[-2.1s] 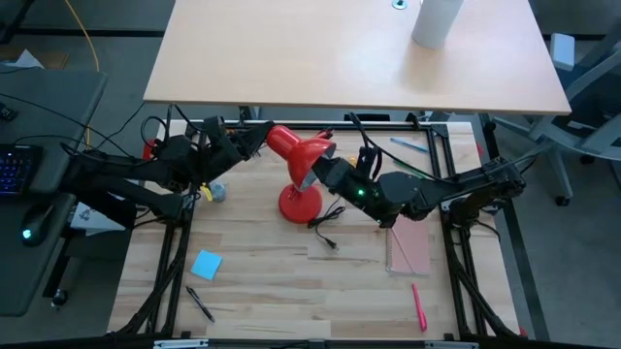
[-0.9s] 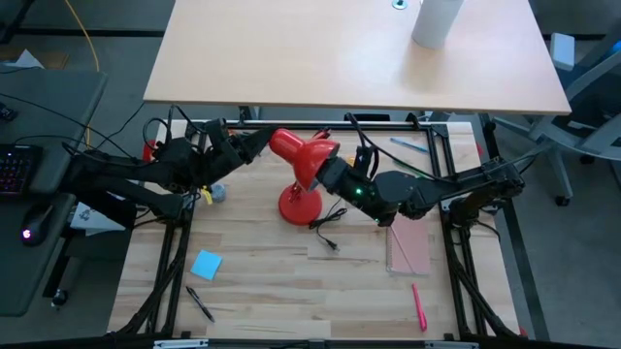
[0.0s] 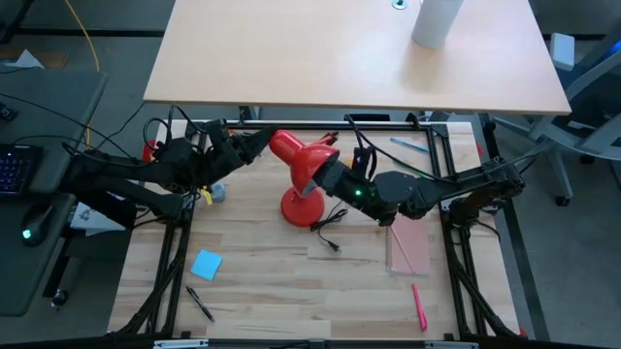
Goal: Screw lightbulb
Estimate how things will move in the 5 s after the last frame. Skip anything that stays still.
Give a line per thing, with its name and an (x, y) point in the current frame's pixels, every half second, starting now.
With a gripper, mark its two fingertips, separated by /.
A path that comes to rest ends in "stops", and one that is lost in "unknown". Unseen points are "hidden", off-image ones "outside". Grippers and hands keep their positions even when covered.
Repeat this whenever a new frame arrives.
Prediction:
robot's left gripper: (278, 130)/(277, 130) (277, 129)/(276, 130) (277, 129)/(276, 129) (276, 127)/(274, 127) (275, 126)/(274, 127) (275, 126)/(273, 127) (262, 114)/(260, 115) (247, 106)/(245, 107) (246, 105)/(244, 106) (245, 105)/(243, 106) (241, 104)/(239, 105)
robot's right gripper: (299, 156)/(305, 161) (298, 157)/(305, 159) (296, 158)/(302, 160) (301, 156)/(306, 158) (298, 161)/(304, 163) (297, 170)/(304, 169) (308, 163)/(315, 163) (313, 166)/(321, 165) (319, 161)/(327, 160) (318, 162)/(326, 160) (316, 169)/(328, 163)

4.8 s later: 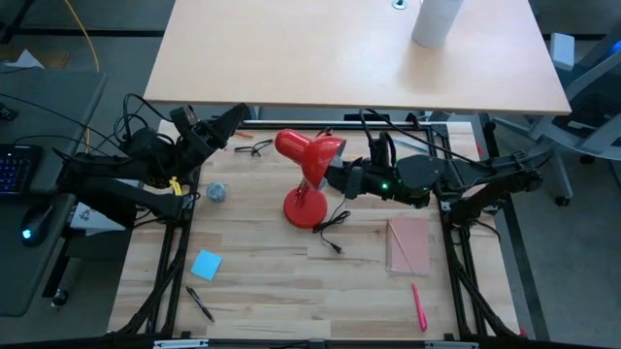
robot's left gripper: (245, 105)/(243, 106) (235, 101)/(232, 103) (235, 101)/(232, 102) (234, 99)/(231, 100) (238, 103)/(237, 104) (240, 104)/(238, 105) (240, 104)/(239, 105) (241, 105)/(239, 105) (242, 107)/(241, 109) (259, 117)/(259, 121) (268, 118)/(268, 118)
robot's right gripper: (317, 166)/(326, 162) (315, 166)/(326, 161) (331, 155)/(341, 151) (346, 161)/(358, 153) (350, 202)/(361, 168) (352, 235)/(351, 196) (349, 245)/(345, 204) (336, 206)/(350, 172) (329, 186)/(348, 154) (322, 180)/(338, 148) (320, 179)/(335, 146)

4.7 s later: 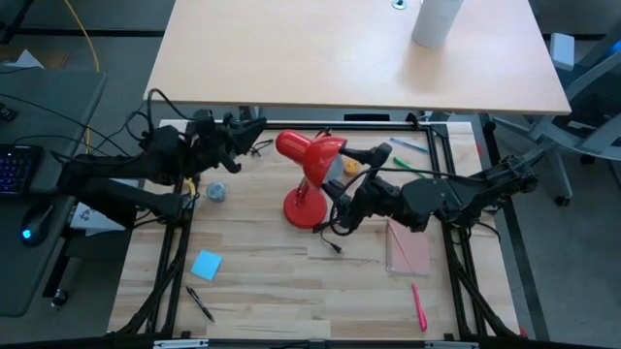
robot's left gripper: (266, 120)/(266, 122) (271, 118)/(271, 118) (285, 123)/(285, 123) stops
robot's right gripper: (320, 182)/(335, 149) (318, 177)/(333, 144) (311, 185)/(325, 153) (316, 176)/(333, 145) (316, 175)/(334, 145) (317, 177)/(331, 154) (317, 174)/(333, 154) (320, 159)/(329, 157) (322, 153)/(323, 162) stops

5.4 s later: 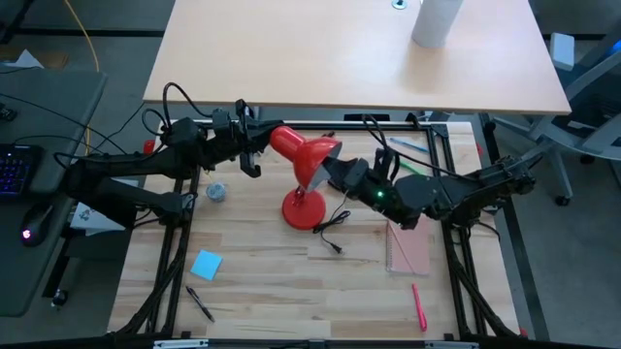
robot's left gripper: (283, 124)/(283, 124) (283, 124)/(283, 124) (283, 124)/(283, 124) (271, 109)/(271, 109) (264, 103)/(264, 103) (263, 100)/(263, 100) (272, 101)/(272, 101) (275, 125)/(275, 125) (278, 132)/(278, 132) stops
robot's right gripper: (319, 156)/(323, 163) (315, 163)/(321, 166) (325, 167)/(333, 170) (350, 178)/(357, 166) (356, 190)/(365, 167) (339, 187)/(354, 156) (319, 194)/(339, 162) (316, 181)/(339, 152) (311, 176)/(332, 146) (309, 174)/(327, 147) (313, 166)/(329, 148)

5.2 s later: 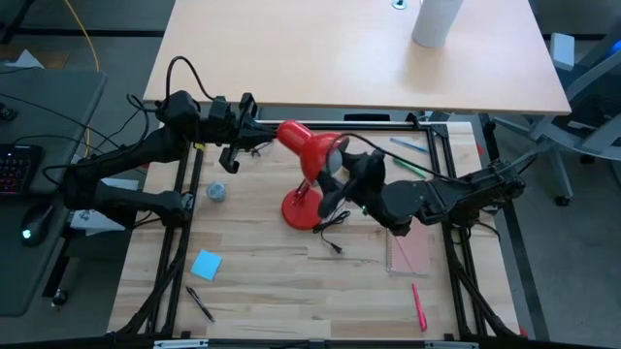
robot's left gripper: (277, 134)/(277, 134) (277, 133)/(277, 133) (277, 134)/(277, 134) (274, 130)/(274, 130) (274, 129)/(274, 129) (256, 107)/(256, 107) (259, 115)/(259, 115) (261, 102)/(261, 102) (251, 119)/(251, 119) (214, 141)/(214, 141) (228, 168)/(228, 168)
robot's right gripper: (312, 164)/(329, 150) (315, 156)/(324, 158) (314, 156)/(320, 163) (313, 157)/(320, 162) (315, 163)/(326, 168) (331, 173)/(343, 169) (359, 199)/(375, 169) (419, 170)/(433, 142) (424, 162)/(438, 140) (423, 147)/(440, 130) (389, 155)/(408, 144)

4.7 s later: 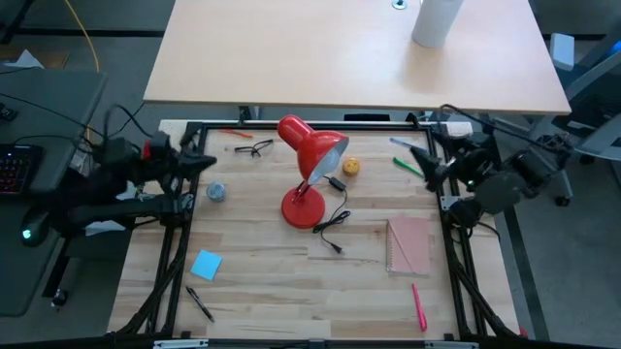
robot's left gripper: (217, 159)/(217, 159) (228, 163)/(228, 163) (229, 139)/(229, 139) (259, 96)/(259, 96) (292, 91)/(292, 91) (292, 110)/(292, 110) (300, 112)/(300, 112) (295, 123)/(295, 123) (278, 124)/(278, 124) (252, 95)/(252, 95) (245, 106)/(245, 107)
robot's right gripper: (412, 148)/(432, 133) (376, 154)/(395, 146) (354, 166)/(373, 149) (361, 188)/(374, 162) (368, 194)/(377, 174) (384, 171)/(384, 171) (381, 171)/(381, 171) (381, 172)/(381, 172) (386, 167)/(386, 167) (387, 165)/(387, 165) (343, 146)/(352, 139)

